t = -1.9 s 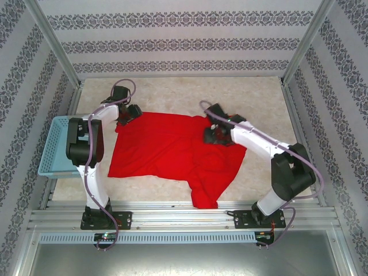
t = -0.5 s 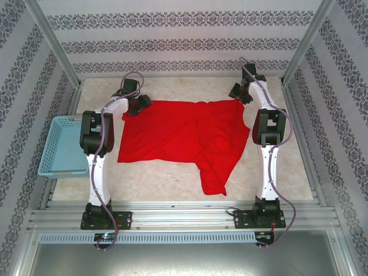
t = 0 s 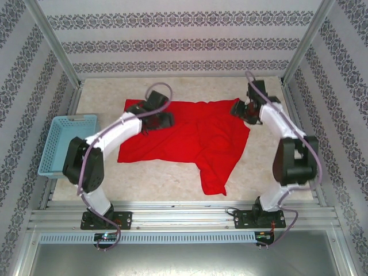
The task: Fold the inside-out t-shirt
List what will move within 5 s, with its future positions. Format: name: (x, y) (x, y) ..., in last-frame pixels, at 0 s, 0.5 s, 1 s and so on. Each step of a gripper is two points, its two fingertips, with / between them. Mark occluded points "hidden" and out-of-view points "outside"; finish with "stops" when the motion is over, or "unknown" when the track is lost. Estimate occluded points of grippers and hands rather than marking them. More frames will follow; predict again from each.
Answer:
robot's left gripper: (157, 124)/(169, 121) (187, 172)/(199, 175) (203, 184)/(212, 187) (207, 184)/(213, 186) (207, 185)/(207, 185) (199, 185)/(199, 185) (189, 189)/(194, 191) (167, 162)/(175, 162) (148, 158)/(156, 156) (116, 157)/(128, 151) (115, 160)/(124, 156)
robot's right gripper: (233, 113)/(242, 118) (226, 158)/(234, 163) (223, 159)/(232, 163) (223, 161)/(231, 165) (222, 161)/(231, 165) (225, 160)/(234, 164) (226, 160)/(236, 164) (218, 171)/(227, 175) (231, 168)/(240, 174) (222, 177)/(236, 181) (220, 187)/(234, 189)

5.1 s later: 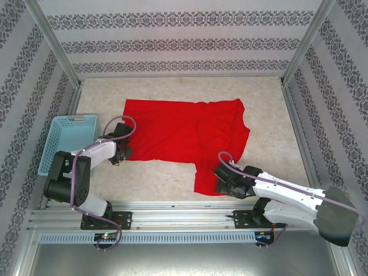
red t-shirt: (189, 137) (189, 137) (189, 140) (186, 134) (186, 128) (185, 125) stops
robot's left gripper: (116, 158)/(124, 154) (121, 157)/(123, 156) (120, 162)/(120, 162) (118, 145)/(119, 145) (120, 133)/(120, 133) (119, 130)/(119, 130) (122, 126)/(122, 126) (120, 126)/(123, 124) (112, 122)/(122, 115) (124, 139)/(135, 134) (125, 140)/(136, 134)
robot's right gripper: (220, 188)/(234, 191) (227, 189)/(229, 189) (240, 181)/(241, 181) (246, 159)/(246, 159) (237, 122)/(237, 122) (233, 107)/(233, 107) (229, 107)/(230, 107) (229, 106)/(236, 107) (225, 121)/(234, 123) (219, 127)/(227, 130) (221, 123)/(223, 124)

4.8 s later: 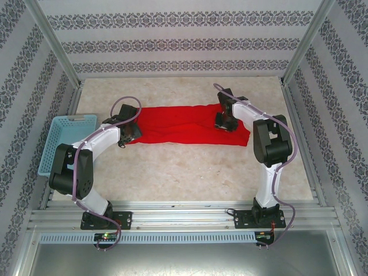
red t-shirt: (185, 125) (185, 125) (185, 124) (185, 124) (184, 126) (183, 127) (182, 128) (182, 128) (182, 128) (182, 131) (182, 135)
robot's left gripper: (125, 139)/(136, 134) (125, 142)/(136, 136) (125, 142)/(137, 137) (129, 133)/(141, 128) (129, 137)/(140, 131) (127, 140)/(139, 134) stops
robot's right gripper: (219, 128)/(226, 130) (221, 116)/(221, 116) (212, 101)/(217, 102) (213, 111)/(223, 113) (227, 134)/(235, 139) (232, 135)/(242, 141) (233, 142)/(243, 147) (241, 146)/(241, 146) (239, 145)/(247, 149) (240, 146)/(241, 146) (244, 149)/(245, 150)

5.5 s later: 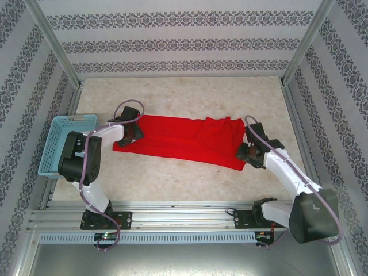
red t-shirt: (182, 139) (182, 139) (182, 139) (182, 139) (183, 140) (183, 140) (183, 140) (183, 139) (185, 139) (188, 140) (191, 141)
robot's left gripper: (124, 142)/(137, 136) (125, 141)/(137, 135) (125, 142)/(138, 136) (125, 142)/(138, 136) (125, 142)/(137, 136) (125, 141)/(139, 136) (138, 139)/(152, 136) (137, 135)/(152, 132) (135, 138)/(150, 135) (134, 141)/(148, 138) (125, 134)/(140, 130)
robot's right gripper: (240, 155)/(249, 159) (229, 138)/(237, 141) (230, 140)/(230, 140) (233, 140)/(233, 140) (237, 147)/(238, 147) (230, 130)/(242, 134) (226, 137)/(240, 141) (233, 134)/(251, 141) (227, 141)/(244, 148) (229, 142)/(231, 142) (241, 139)/(242, 139)

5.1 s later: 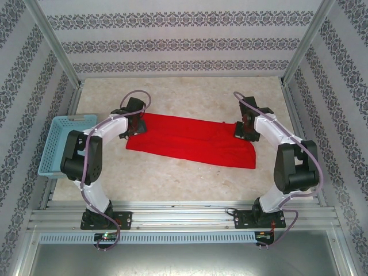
red t-shirt: (192, 141) (193, 141) (188, 143) (179, 146) (177, 147) (177, 147) (177, 147) (182, 150) (187, 153) (193, 156) (193, 156)
robot's left gripper: (125, 133)/(140, 130) (144, 145)/(154, 144) (146, 162)/(155, 161) (146, 162)/(152, 161) (146, 162)/(153, 160) (145, 152)/(157, 149) (160, 145)/(167, 144) (161, 143)/(166, 143) (173, 131)/(184, 132) (186, 137)/(197, 145) (181, 137)/(185, 139)
robot's right gripper: (244, 138)/(244, 138) (235, 118)/(236, 118) (199, 123)/(200, 123) (175, 127)/(175, 127) (164, 133)/(169, 134) (184, 118)/(197, 118) (189, 127)/(200, 127) (203, 149)/(212, 151) (203, 162)/(213, 165) (222, 146)/(232, 150) (218, 147)/(228, 149)

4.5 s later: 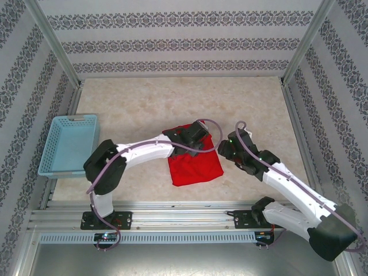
red t-shirt: (193, 156) (193, 156) (193, 156) (192, 155) (192, 154) (192, 154) (192, 153) (193, 150) (193, 148) stops
robot's left gripper: (186, 137)/(197, 145) (180, 136)/(184, 139) (166, 137)/(169, 137) (161, 135)/(164, 134) (155, 135)/(164, 131) (157, 141)/(169, 136) (169, 140)/(175, 138) (170, 133)/(171, 133) (171, 115)/(172, 115) (175, 133)/(176, 133) (164, 143)/(172, 141)
robot's right gripper: (222, 146)/(232, 150) (217, 147)/(227, 149) (198, 128)/(208, 129) (203, 116)/(204, 116) (203, 118)/(213, 119) (199, 127)/(216, 129) (194, 134)/(205, 135) (199, 127)/(200, 127) (204, 111)/(205, 111) (207, 131)/(208, 131) (208, 134)/(222, 135)

